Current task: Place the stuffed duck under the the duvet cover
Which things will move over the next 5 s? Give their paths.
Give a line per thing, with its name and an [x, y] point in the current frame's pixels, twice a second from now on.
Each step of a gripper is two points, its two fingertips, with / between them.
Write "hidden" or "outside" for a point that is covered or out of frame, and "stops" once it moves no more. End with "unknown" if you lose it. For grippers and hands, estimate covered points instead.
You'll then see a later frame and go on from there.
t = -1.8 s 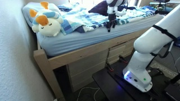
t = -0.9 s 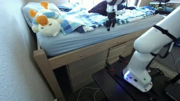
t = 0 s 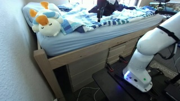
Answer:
blue patterned duvet: [101, 17] [101, 17] [101, 17] [101, 17] [101, 17] [101, 17] [101, 17] [101, 16] [101, 15] [104, 14] [106, 13]
gripper: [101, 18]/[99, 22] [99, 18]/[98, 22] [85, 22]/[85, 26] [80, 20]/[82, 23] [80, 19]/[83, 22] [79, 26]/[83, 29] [80, 29]/[83, 32] [81, 27]/[81, 28] [82, 22]/[83, 22] [93, 9]/[94, 10] [108, 5]/[108, 6]

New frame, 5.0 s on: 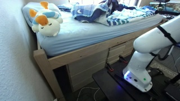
gripper: [108, 5]/[108, 6] [111, 8]/[111, 9] [111, 8]/[111, 9] [114, 7]/[113, 8] [121, 7]/[120, 8] [125, 11]/[124, 11] [124, 9]/[122, 12] [119, 1]/[115, 6] outside/[103, 2] outside/[95, 2] outside/[95, 3]

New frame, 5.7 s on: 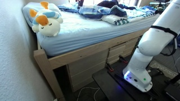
stuffed duck: [47, 20] [47, 20] [47, 20] [47, 20] [47, 20] [47, 20] [47, 20] [47, 21] [48, 19] [52, 14] [60, 12]
gripper: [76, 1]/[78, 8] outside/[66, 4] outside/[62, 4] outside/[62, 5] [47, 3]/[54, 10] outside/[47, 6] [39, 7]/[47, 12] [43, 14]/[48, 18] [47, 13]/[48, 13] [51, 5]/[52, 6] [59, 2]/[59, 2]

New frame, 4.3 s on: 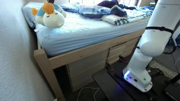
stuffed duck: [50, 15] [57, 12] [66, 12] [75, 12] [84, 12] [85, 12] [85, 14] [84, 17] stops
gripper: [50, 7]/[50, 8] [56, 3]/[56, 4] [65, 0]/[65, 1] [75, 1]/[75, 1] [82, 3]/[82, 4] [86, 1]/[86, 2] [82, 11]/[82, 11] [81, 13]/[81, 14] [77, 10]/[78, 14] outside/[75, 8] outside

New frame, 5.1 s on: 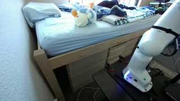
gripper: outside outside outside/[83, 0] outside outside/[101, 0] [110, 2]/[107, 9] [115, 6]/[112, 13] [116, 6]/[113, 14] [111, 5]/[109, 13] [108, 4]/[107, 12] [108, 7]/[106, 14]

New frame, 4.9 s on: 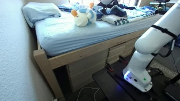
gripper: [108, 6]/[106, 14] [108, 7]/[106, 15] [109, 10]/[107, 17] [109, 8]/[108, 15] [109, 8]/[107, 15] [109, 6]/[107, 13] [109, 2]/[107, 9] [108, 8]/[106, 15] [110, 10]/[109, 15] [111, 13]/[110, 15] [108, 7]/[108, 8]

